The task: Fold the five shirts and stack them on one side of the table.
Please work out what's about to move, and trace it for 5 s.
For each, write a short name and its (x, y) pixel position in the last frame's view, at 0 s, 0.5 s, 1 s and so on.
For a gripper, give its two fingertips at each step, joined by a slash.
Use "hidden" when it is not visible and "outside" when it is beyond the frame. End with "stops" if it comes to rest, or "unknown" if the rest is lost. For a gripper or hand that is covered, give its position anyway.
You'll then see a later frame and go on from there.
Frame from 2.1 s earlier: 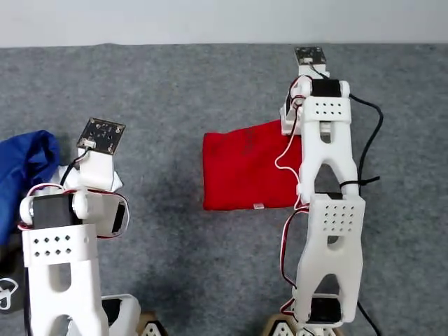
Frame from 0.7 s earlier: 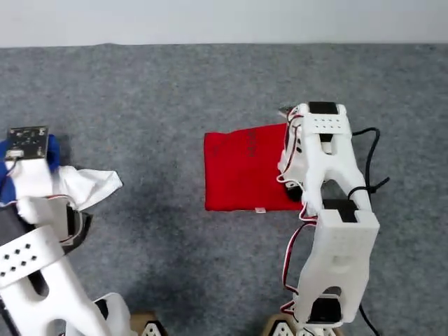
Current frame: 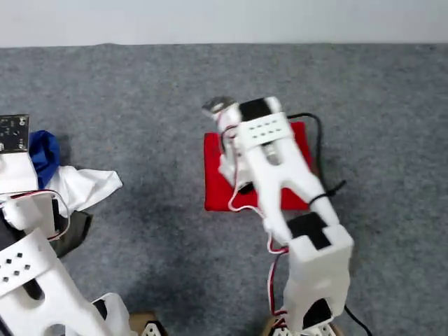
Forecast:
red shirt: (258, 169) (256, 173) (256, 172) (256, 171) (257, 171) (262, 171) (288, 172) (313, 173) (306, 160) stops
right gripper: (247, 191)/(257, 186) (226, 204)/(236, 197) (253, 177)/(264, 173) (274, 157)/(287, 155) (274, 164)/(290, 160) (279, 170)/(297, 164) (311, 168)/(324, 163) (344, 166)/(351, 161) (330, 150)/(335, 144) (322, 138)/(333, 130) (282, 150)/(294, 143)

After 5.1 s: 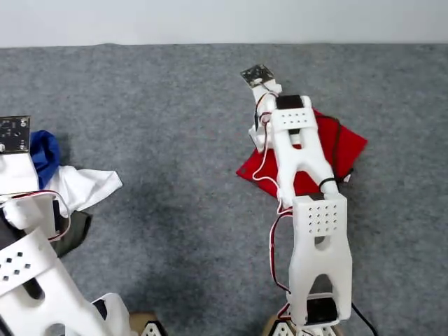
red shirt: (303, 158) (302, 158) (302, 158) (302, 158) (302, 158) (301, 156) (313, 160) (372, 180) (411, 195) (416, 198) (416, 198)
right gripper: (272, 153)/(284, 147) (276, 149)/(289, 145) (292, 149)/(309, 148) (307, 156)/(335, 166) (310, 163)/(340, 178) (312, 165)/(332, 173) (327, 171)/(338, 174) (395, 188)/(403, 193) (439, 201)/(444, 207) (437, 203)/(443, 209) (423, 201)/(431, 206)

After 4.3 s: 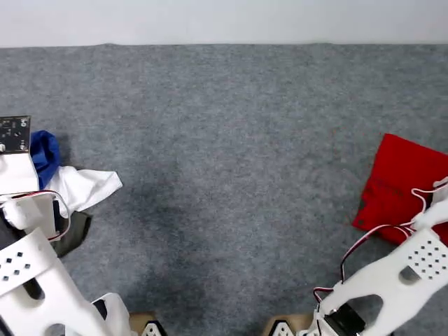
blue shirt: (14, 178) (14, 178) (14, 178) (14, 178) (14, 178) (14, 178) (13, 177) (38, 168) (92, 167) (127, 184) (161, 202)
left gripper: (28, 218)/(41, 216) (26, 217)/(39, 217) (23, 217)/(38, 219) (21, 216)/(36, 220) (2, 214)/(21, 225) (1, 206)/(15, 220) (2, 212)/(8, 218) outside (54, 190)/(64, 194) (63, 200)/(76, 207) (72, 210)/(88, 220)
right gripper: (443, 204)/(447, 211) (429, 202)/(436, 207) (414, 199)/(424, 204) (400, 197)/(412, 200) (383, 226)/(396, 230) (382, 228)/(394, 232) (382, 228)/(394, 232) (382, 227)/(395, 231) (369, 224)/(382, 227) (335, 220)/(349, 219) (301, 216)/(316, 212)

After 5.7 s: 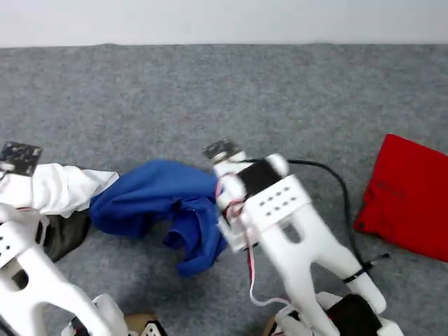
blue shirt: (175, 209) (175, 209) (175, 209) (175, 209) (177, 207) (181, 206) (186, 204) (188, 204) stops
left gripper: (20, 232)/(35, 238) (12, 248)/(27, 250) (10, 251)/(25, 253) (10, 250)/(25, 252) (9, 249)/(24, 251) (10, 246)/(25, 248) (11, 244)/(26, 246) stops
right gripper: (246, 242)/(260, 233) (204, 270)/(221, 258) (183, 253)/(200, 242) (190, 251)/(197, 247) (204, 238)/(210, 232) (221, 207)/(226, 201) (238, 177)/(241, 170) (239, 170)/(245, 162) (231, 177)/(243, 169) (223, 185)/(240, 176) (221, 201)/(240, 191)

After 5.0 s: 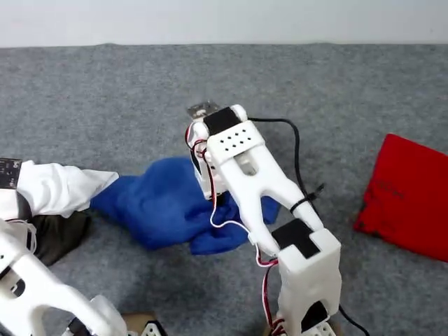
blue shirt: (190, 204) (190, 204) (190, 204) (190, 204) (189, 204) (194, 203) (200, 203) (203, 203) (205, 203) stops
left gripper: (10, 242)/(25, 244) (10, 242)/(25, 244) (12, 242)/(27, 244) (13, 242)/(28, 244) (13, 242)/(28, 244) (14, 241)/(28, 243) (19, 237)/(34, 241) stops
right gripper: (221, 201)/(240, 191) (220, 198)/(238, 190) (229, 196)/(246, 189) (234, 196)/(247, 190) (238, 187)/(246, 184) (270, 182)/(277, 178) (292, 196)/(299, 191) (299, 204)/(306, 198) (304, 208)/(311, 202) (306, 218)/(313, 212) (308, 209)/(315, 204)

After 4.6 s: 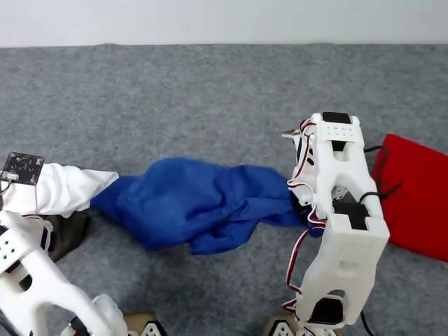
blue shirt: (206, 204) (207, 202) (211, 201) (215, 200) (216, 200) (225, 196) (230, 194) (233, 192) (235, 191) (236, 193) (237, 195)
left gripper: (22, 237)/(37, 241) (22, 237)/(37, 241) (81, 227)/(99, 236) (139, 216)/(161, 231) (161, 215)/(171, 222) (137, 203)/(145, 208) (141, 186)/(148, 190) (153, 169)/(160, 172) (167, 144)/(184, 150) (191, 150)/(209, 159) (197, 181)/(211, 195)
right gripper: (306, 220)/(313, 214) (309, 207)/(316, 201) (320, 194)/(327, 189) (331, 182)/(338, 178) (334, 179)/(341, 175) (350, 170)/(358, 166) (349, 162)/(357, 159) (343, 155)/(350, 153) (348, 151)/(355, 150) (354, 158)/(361, 156) (356, 165)/(363, 163)

